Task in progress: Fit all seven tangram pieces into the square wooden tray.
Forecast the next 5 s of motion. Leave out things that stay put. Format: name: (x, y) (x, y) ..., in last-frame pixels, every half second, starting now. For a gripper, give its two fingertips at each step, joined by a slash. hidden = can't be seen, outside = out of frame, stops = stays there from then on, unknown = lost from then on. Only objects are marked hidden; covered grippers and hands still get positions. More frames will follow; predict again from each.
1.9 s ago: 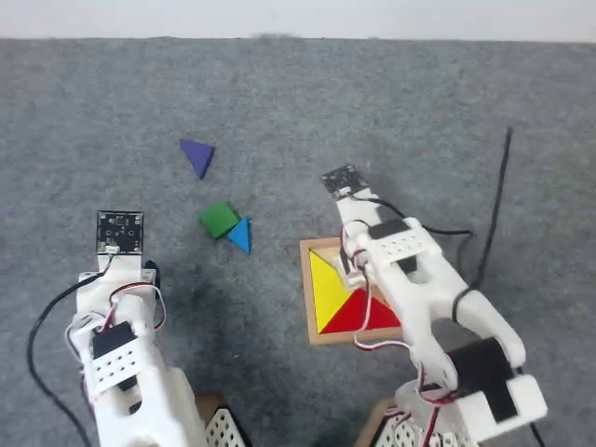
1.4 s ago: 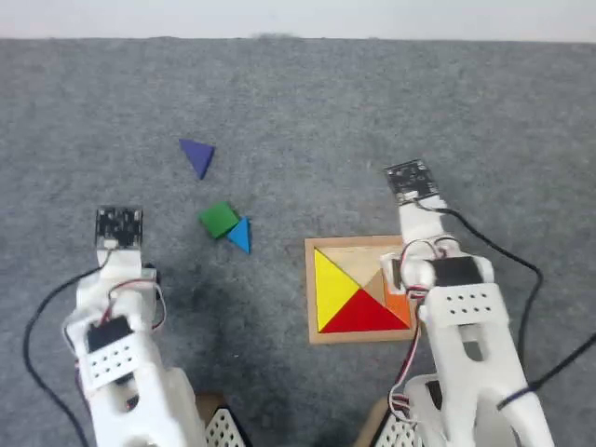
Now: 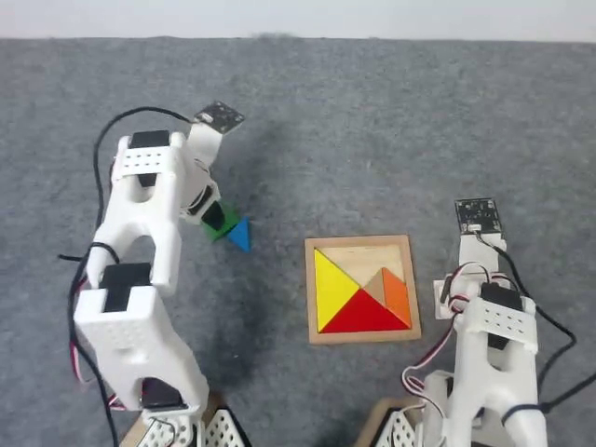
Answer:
green square: (219, 220) (230, 227) (233, 204) (317, 241) (356, 259) (362, 264) stops
light blue triangle: (240, 235) (251, 240) (251, 240) (251, 240) (251, 240) (251, 240) (251, 240) hidden hidden (251, 240) (251, 240)
left gripper: (191, 200)/(220, 227) (215, 219)/(236, 243) (221, 197)/(242, 220) (305, 230)/(325, 254) (344, 248)/(365, 271) (348, 252)/(369, 276) (343, 250)/(364, 276) (338, 245)/(360, 271) (333, 240)/(356, 265) (271, 206)/(307, 224) (205, 165)/(252, 163)

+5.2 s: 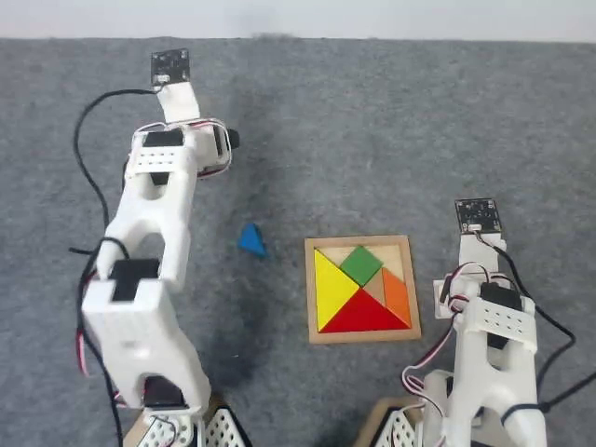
dark blue triangle: hidden (198, 156) (196, 153) (196, 148) (199, 156) (197, 172) (196, 176) (195, 181) (190, 186) (187, 189) (187, 190)
left gripper: (187, 151)/(237, 141) (184, 156)/(224, 149) (185, 153)/(216, 151) (183, 142)/(209, 140) (186, 146)/(212, 148) (185, 159)/(210, 165) (184, 157)/(210, 162) (184, 155)/(210, 160) (180, 169)/(206, 176) (176, 175)/(201, 183) (176, 163)/(203, 169)

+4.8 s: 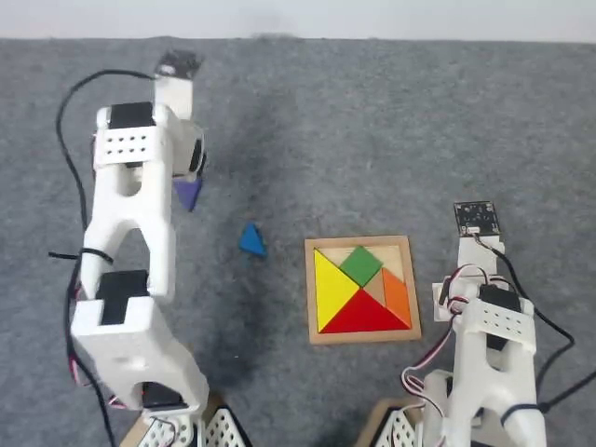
dark blue triangle: (187, 190) (187, 190) (187, 200) (180, 234) (177, 248) (176, 249) (174, 256) (205, 256) (275, 252) (327, 253) (379, 253)
left gripper: (174, 168)/(200, 174) (180, 156)/(207, 161) (176, 187)/(200, 196) (162, 210)/(188, 220) (161, 232)/(193, 243) (162, 235)/(193, 244) (162, 244)/(189, 253) (196, 244)/(220, 255) (268, 238)/(287, 254) (324, 240)/(329, 261) (380, 241)/(371, 267)
right gripper: (448, 305)/(476, 305) (448, 305)/(476, 305) (448, 305)/(476, 305) (448, 305)/(476, 305) (448, 305)/(476, 305) (448, 305)/(476, 305) (448, 305)/(476, 305) (452, 306)/(480, 307) (464, 309)/(491, 311) (480, 314)/(507, 319) (495, 319)/(522, 327)

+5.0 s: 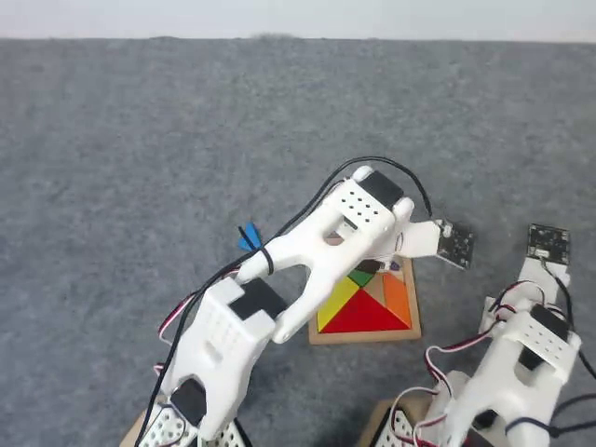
left gripper: (380, 241)/(371, 267) (384, 241)/(375, 267) (389, 240)/(379, 266) (392, 240)/(382, 266) (395, 240)/(386, 269) (398, 240)/(389, 271) (332, 189)/(348, 215) (355, 224)/(374, 244) (340, 219)/(359, 238) (194, 197)/(223, 201) (131, 230)/(162, 220)
right gripper: (495, 319)/(522, 327) (495, 319)/(522, 327) (495, 319)/(522, 327) (495, 319)/(522, 327) (495, 319)/(522, 327) (495, 319)/(522, 327) (495, 319)/(522, 327) (491, 297)/(519, 304) (487, 290)/(515, 295) (426, 261)/(457, 258) (319, 249)/(348, 239)

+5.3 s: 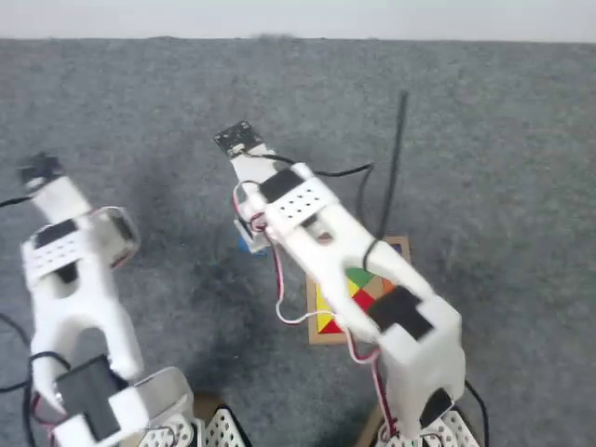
light blue triangle: (251, 240) hidden hidden hidden hidden (264, 245) (319, 234) (361, 224) (342, 246) (346, 249) hidden
left gripper: (93, 250)/(126, 232) (80, 249)/(110, 229) (70, 248)/(98, 227) (70, 248)/(98, 227) (71, 247)/(99, 227) (74, 246)/(103, 226) (76, 245)/(105, 226) (78, 245)/(108, 225) (78, 245)/(108, 225) (78, 245)/(108, 225) (89, 239)/(120, 222)
right gripper: (255, 241)/(283, 227) (243, 246)/(271, 232) (230, 252)/(259, 236) (221, 256)/(246, 240) (229, 255)/(251, 242) (251, 245)/(275, 237) (307, 227)/(330, 229) (349, 215)/(372, 223) (330, 237)/(353, 247) (335, 240)/(357, 251) (339, 232)/(363, 243)

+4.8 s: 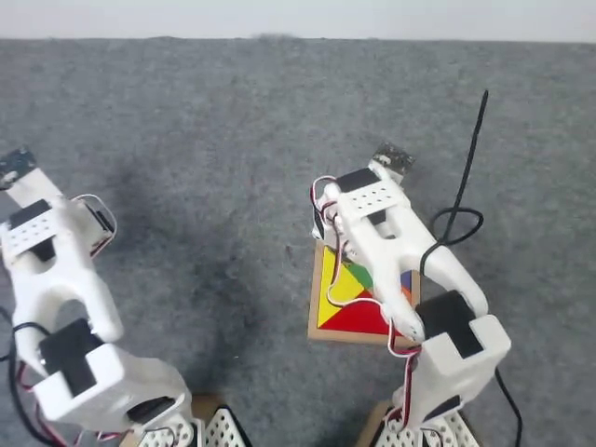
light blue triangle: hidden (356, 231) (361, 229) (361, 229) (363, 234) (342, 255) (341, 261) hidden hidden hidden hidden
left gripper: (78, 245)/(108, 225) (106, 231)/(138, 218) (158, 231)/(193, 225) (153, 236)/(187, 231) stops
right gripper: (336, 239)/(359, 251) (344, 222)/(368, 230) (391, 192)/(426, 197) (369, 212)/(399, 211) (357, 228)/(384, 224) (345, 253)/(369, 246) (356, 245)/(384, 241) (332, 269)/(359, 259) (332, 264)/(359, 255) stops

